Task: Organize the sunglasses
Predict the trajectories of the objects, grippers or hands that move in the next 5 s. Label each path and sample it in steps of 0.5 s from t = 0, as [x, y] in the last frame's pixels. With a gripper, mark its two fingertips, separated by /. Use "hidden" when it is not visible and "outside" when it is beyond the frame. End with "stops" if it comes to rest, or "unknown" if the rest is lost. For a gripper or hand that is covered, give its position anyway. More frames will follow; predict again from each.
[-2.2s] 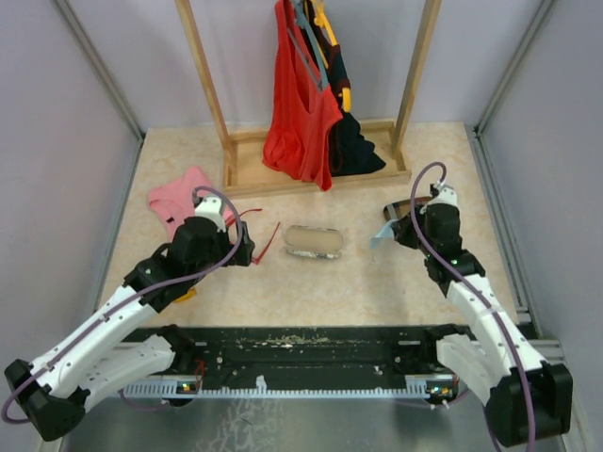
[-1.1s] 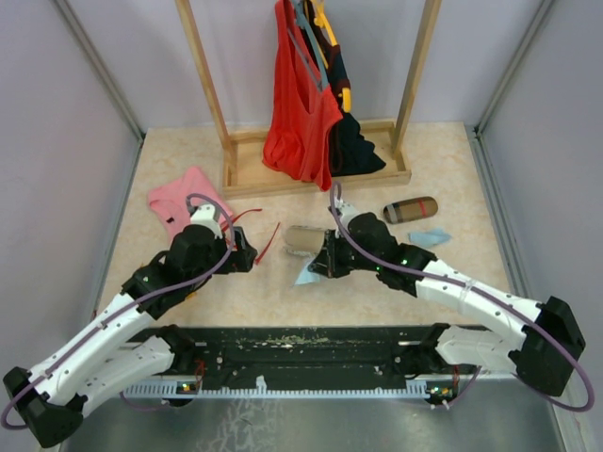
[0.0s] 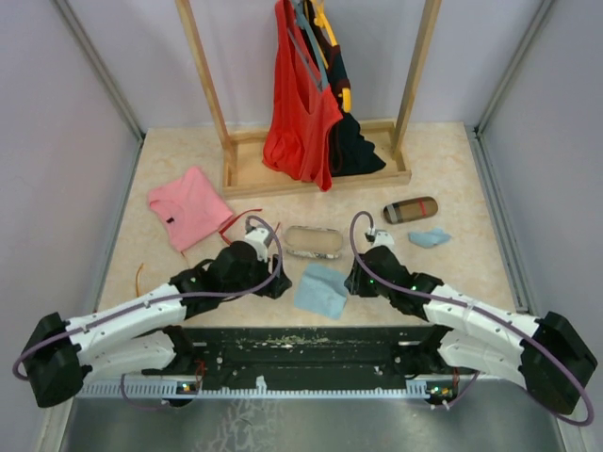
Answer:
robot's left gripper: [271, 275]/[290, 281] [288, 267]/[304, 272] [291, 260]/[306, 264] [294, 251]/[309, 255] [291, 260]/[306, 265] [293, 277]/[307, 282] [303, 293]/[313, 298] [305, 300]/[311, 303] [303, 310]/[303, 310] [293, 297]/[296, 298] [309, 296]/[310, 297]
robot's right gripper: [346, 282]/[354, 282] [335, 274]/[340, 274] [333, 259]/[338, 260] [332, 248]/[337, 249] [336, 252]/[341, 252] [346, 265]/[352, 265] [351, 274]/[357, 275] [351, 275]/[357, 276] stops

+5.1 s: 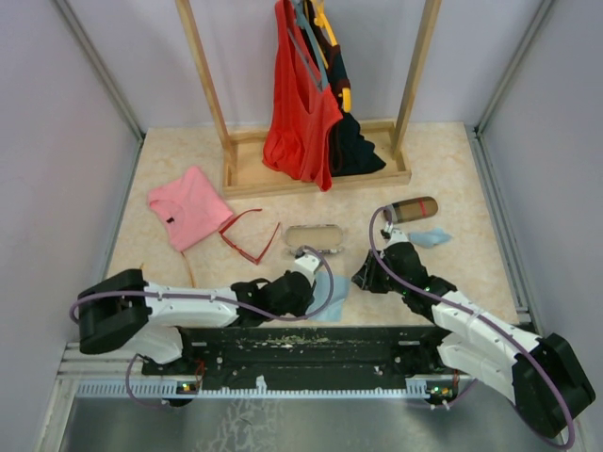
robot's left gripper: [313, 299]/[313, 299] [311, 307]/[311, 307] [311, 320]/[312, 320] [290, 290]/[296, 292] [282, 285]/[290, 287] [275, 286]/[282, 288] [272, 285]/[280, 287] [271, 286]/[283, 289] [292, 278]/[304, 281] [291, 285]/[303, 288] [295, 284]/[305, 288]
robot's right gripper: [353, 278]/[360, 278] [353, 278]/[360, 279] [352, 279]/[361, 279] [335, 278]/[347, 275] [335, 286]/[348, 282] [333, 289]/[345, 285] [333, 289]/[339, 287] [336, 288]/[336, 287] [335, 287]/[336, 287] stops

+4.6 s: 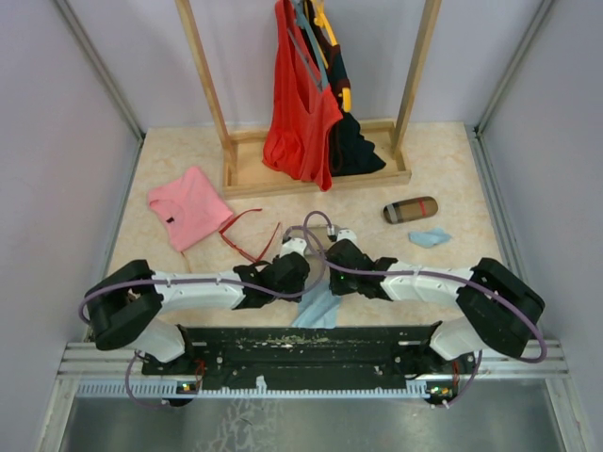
light blue cleaning cloth: [318, 305] [318, 306] [318, 306] [318, 307] [316, 301] [315, 293] [315, 293] [315, 294] [314, 297] [313, 300] [312, 303]
robot's left gripper: [291, 285]/[303, 289] [295, 284]/[304, 287] [298, 286]/[304, 288] [304, 291]/[304, 291] [296, 279]/[296, 279] [296, 272]/[296, 272] [295, 272]/[295, 272] [295, 272]/[295, 272] [297, 281]/[297, 281] [296, 284]/[296, 284] [293, 290]/[295, 292]
robot's right gripper: [330, 287]/[331, 287] [331, 287]/[331, 287] [331, 287]/[331, 287] [331, 288]/[331, 287] [335, 284]/[335, 284] [334, 273]/[334, 273] [333, 275]/[334, 275] [334, 277]/[334, 277] [331, 283]/[332, 283] [332, 288]/[332, 288] [329, 296]/[330, 295]

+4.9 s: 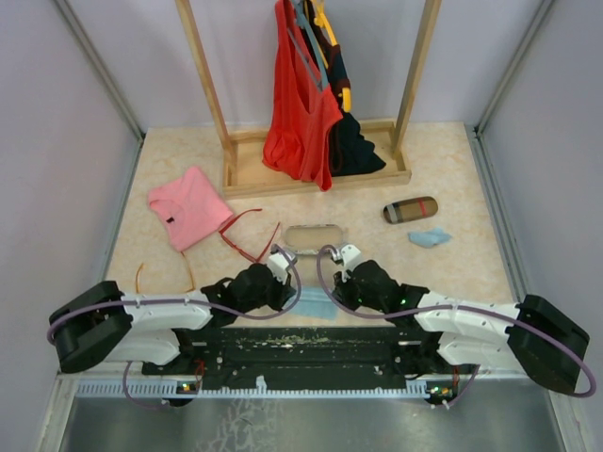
robot's left gripper: [294, 290]/[295, 290] [289, 291]/[295, 295] [284, 298]/[291, 302] [275, 289]/[289, 295] [282, 281]/[298, 286] [284, 287]/[299, 292] [289, 288]/[302, 293] [291, 289]/[302, 293] [292, 290]/[302, 293] [294, 291]/[302, 293] [297, 293]/[297, 293]
robot's right gripper: [331, 295]/[332, 294] [323, 305]/[326, 303] [327, 316]/[331, 312] [340, 296]/[348, 294] [337, 293]/[350, 293] [335, 294]/[348, 296] [334, 298]/[344, 300] [331, 296]/[338, 298] stops

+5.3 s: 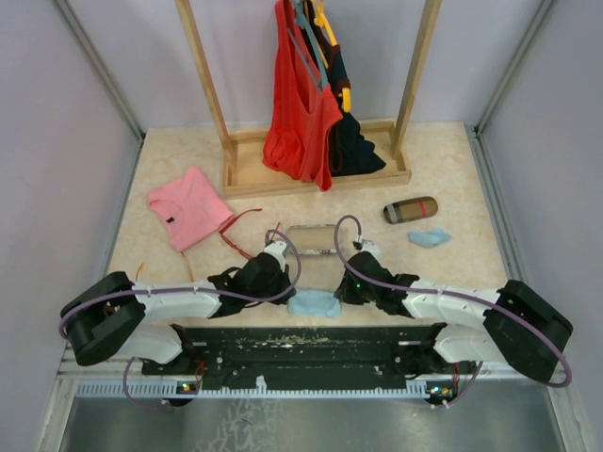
light blue cleaning cloth: [314, 302] [313, 291] [313, 272] [314, 251] [315, 241] stops
robot's left gripper: [294, 291]/[294, 291] [294, 282]/[294, 282] [298, 259]/[298, 259] [294, 238]/[294, 238] [294, 232]/[294, 232] stops
robot's right gripper: [336, 293]/[336, 293] [331, 280]/[332, 280] [326, 253]/[326, 253] [333, 239]/[334, 239] [330, 227]/[330, 227] stops

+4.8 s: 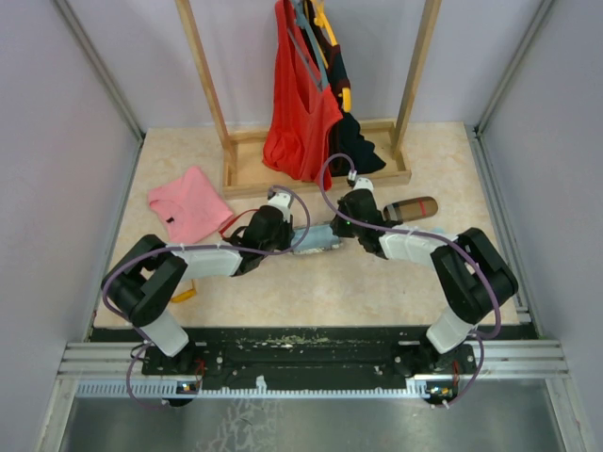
robot's left gripper: [292, 232]/[292, 232] [292, 232]/[292, 232] [289, 231]/[294, 232] [289, 230]/[295, 232] [287, 226]/[297, 228] [281, 227]/[293, 229] [269, 257]/[280, 258] [270, 264]/[281, 265] [271, 265]/[282, 266] [271, 265]/[282, 266] [274, 260]/[285, 260]
robot's right gripper: [332, 224]/[332, 224] [331, 224]/[333, 224] [330, 223]/[336, 224] [331, 220]/[340, 221] [336, 220]/[346, 220] [335, 213]/[345, 212] [328, 214]/[338, 213] [330, 220]/[339, 219] [333, 229]/[343, 227] [336, 234]/[346, 233] [338, 246]/[347, 245]

